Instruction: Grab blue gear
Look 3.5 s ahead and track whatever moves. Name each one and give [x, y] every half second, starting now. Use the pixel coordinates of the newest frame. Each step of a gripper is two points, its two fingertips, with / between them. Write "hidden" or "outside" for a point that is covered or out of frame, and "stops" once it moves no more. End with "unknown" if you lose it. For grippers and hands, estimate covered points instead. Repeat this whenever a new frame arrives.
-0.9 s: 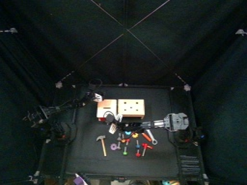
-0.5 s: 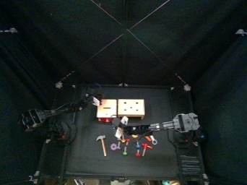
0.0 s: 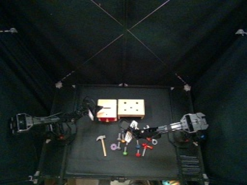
robot's left gripper: [103, 107]/[103, 108] [102, 118]/[103, 119] [102, 121]/[102, 122] stops
robot's right gripper: [122, 130]/[122, 130] [131, 130]/[131, 129] [129, 135]/[131, 130] [126, 135]/[130, 128] stops

